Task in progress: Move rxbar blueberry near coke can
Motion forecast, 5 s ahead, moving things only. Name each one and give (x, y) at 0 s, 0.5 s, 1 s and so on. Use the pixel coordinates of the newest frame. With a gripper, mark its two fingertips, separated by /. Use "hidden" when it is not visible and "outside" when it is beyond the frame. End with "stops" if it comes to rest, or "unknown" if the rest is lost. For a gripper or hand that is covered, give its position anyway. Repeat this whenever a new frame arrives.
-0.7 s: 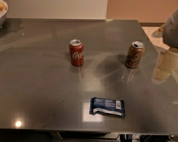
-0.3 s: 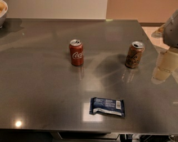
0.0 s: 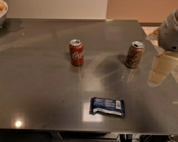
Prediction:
blue rxbar blueberry bar: (107, 107) (107, 107) (107, 107) (107, 107) (107, 107) (107, 107) (107, 107) (107, 107) (107, 103) (105, 95) (100, 83)
robot gripper: (152, 85)/(147, 38) (141, 96)/(134, 49) (133, 106)/(124, 59) (127, 116)/(117, 69) (122, 124)/(111, 77) (118, 125)/(109, 83) (114, 119)/(108, 92) (111, 113)/(107, 98) (111, 108)/(107, 94) (108, 99)/(106, 87) (103, 86)/(102, 76)

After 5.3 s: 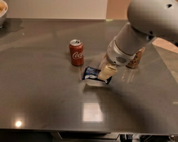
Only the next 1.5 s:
blue rxbar blueberry bar: (97, 75) (96, 69) (96, 66) (96, 64)
robot gripper: (100, 78)/(100, 69) (98, 72)/(99, 63) (97, 69)/(99, 60) (98, 67)/(99, 59)

